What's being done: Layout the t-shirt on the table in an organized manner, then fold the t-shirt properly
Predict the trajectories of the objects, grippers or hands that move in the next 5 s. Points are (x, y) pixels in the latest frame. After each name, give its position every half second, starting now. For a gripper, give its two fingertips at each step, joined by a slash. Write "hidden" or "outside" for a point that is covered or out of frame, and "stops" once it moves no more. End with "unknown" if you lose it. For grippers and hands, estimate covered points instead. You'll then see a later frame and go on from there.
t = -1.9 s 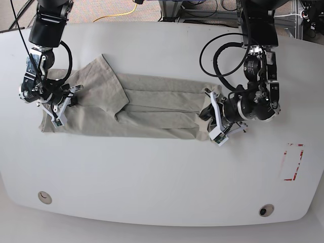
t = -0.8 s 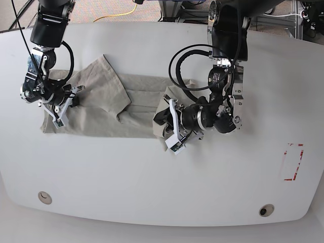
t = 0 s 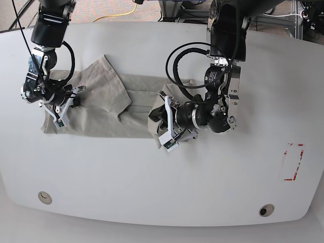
robot's left gripper: (152, 122)/(151, 120) (152, 136)/(138, 119) (180, 151)/(167, 138) (180, 131)/(174, 124) (162, 123)/(162, 122) (157, 116)/(156, 115) (146, 122)/(146, 121) (139, 138)/(138, 137) (164, 121)/(163, 120) (202, 120)/(202, 120) (200, 125)/(199, 124)

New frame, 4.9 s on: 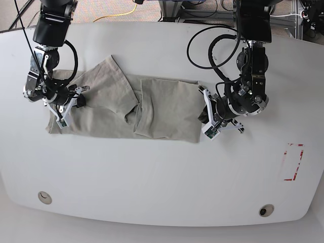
robot's left gripper: (201, 123)/(200, 122) (195, 121)/(194, 121) (194, 120)/(193, 119) (198, 118)/(197, 118) stops
robot's right gripper: (84, 101)/(84, 101) (84, 101)/(84, 101) (84, 101)/(83, 102) (68, 121)/(53, 124) (61, 106)/(47, 102) (47, 110)/(34, 105) (45, 101)/(30, 94) (57, 98)/(42, 91) (68, 102)/(53, 95) (76, 102)/(64, 98) (72, 95)/(71, 95)

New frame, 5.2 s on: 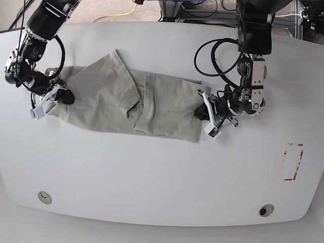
beige t-shirt: (127, 100) (134, 102) (147, 105) (156, 106) (163, 108) (167, 108) (168, 106) (170, 108) (173, 108) (175, 108) (177, 108)
robot's left gripper: (198, 117)/(197, 116) (198, 117)/(197, 116) (198, 117)/(197, 116) (198, 117)/(197, 116) (198, 117)/(197, 116) (198, 117)/(197, 116) (198, 117)/(197, 117) (200, 119)/(199, 118) (208, 121)/(207, 121) (207, 122)/(207, 122) (210, 127)/(209, 127)
robot's right gripper: (71, 102)/(70, 102) (90, 105)/(89, 105) (122, 115)/(121, 116) (148, 121)/(147, 122) (166, 123)/(165, 124) (176, 120)/(175, 121) (197, 110)/(184, 124) (188, 120)/(175, 136) (188, 118)/(176, 135) (211, 112)/(199, 131) (209, 113)/(201, 135)

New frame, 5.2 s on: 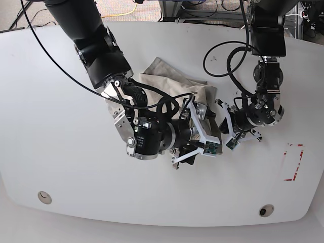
beige t-shirt: (178, 108) (180, 107) (182, 106) (182, 106) (182, 106) (182, 106) (182, 106) (182, 106) (181, 107) (181, 115) (181, 116)
robot's left gripper: (219, 133)/(219, 132) (237, 144)/(236, 143) (240, 147)/(240, 147) (241, 146)/(240, 146) (232, 147)/(231, 147) (198, 144)/(197, 143) (185, 119)/(184, 118) (197, 108)/(197, 108) (205, 113)/(204, 113) (201, 134)/(200, 133) (203, 154)/(203, 153)
robot's right gripper: (212, 119)/(204, 142) (215, 106)/(210, 129) (217, 103)/(212, 126) (210, 119)/(205, 143) (195, 130)/(187, 152) (161, 137)/(148, 155) (155, 136)/(147, 145) (159, 132)/(156, 136) (157, 119)/(155, 121) (142, 111)/(139, 113) (138, 143)/(136, 145)

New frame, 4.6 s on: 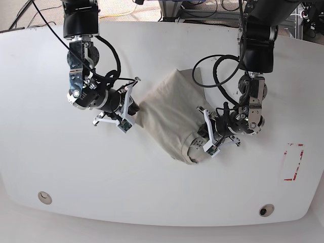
beige t-shirt: (181, 116) (181, 116) (181, 116) (176, 119) (171, 122) (170, 123) (170, 123) (167, 123) (162, 122) stops
robot's left gripper: (200, 137)/(199, 137) (204, 144)/(203, 143) (196, 106)/(195, 105) (193, 110)/(192, 109) (199, 125)/(199, 124) (201, 128)/(200, 128) (207, 126)/(206, 125) (215, 126)/(214, 125) (214, 126)/(213, 125) (192, 128)/(191, 127) (154, 149)/(153, 149)
robot's right gripper: (137, 112)/(134, 114) (140, 145)/(138, 147) (152, 138)/(150, 140) (151, 115)/(149, 117) (145, 100)/(143, 101) (135, 125)/(132, 127) (150, 149)/(148, 150) (164, 135)/(162, 136) (149, 145)/(147, 147) (132, 131)/(130, 133) (92, 125)/(89, 127)

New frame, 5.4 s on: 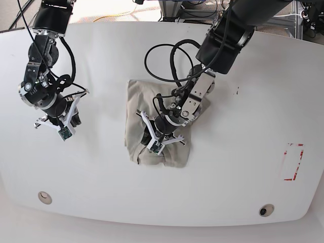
beige t-shirt: (162, 122) (172, 120) (223, 120) (253, 120) (262, 119) (269, 118) (278, 115) (286, 111) stops
robot's left gripper: (146, 146)/(145, 146) (154, 136)/(153, 135) (218, 137)/(217, 137) (250, 137)/(249, 137) (230, 143)/(229, 143) (226, 118)/(226, 118) (267, 100)/(266, 100) (268, 97)/(268, 97) (265, 139)/(264, 138) (267, 135)/(266, 135) (271, 128)/(271, 128)
robot's right gripper: (78, 125)/(75, 126) (75, 125)/(72, 126) (78, 124)/(76, 125) (82, 121)/(79, 123) (82, 124)/(79, 125) (82, 125)/(79, 126) (82, 124)/(79, 125) (82, 126)/(79, 127) (82, 126)/(79, 127) (84, 124)/(81, 125) (85, 120)/(82, 122)

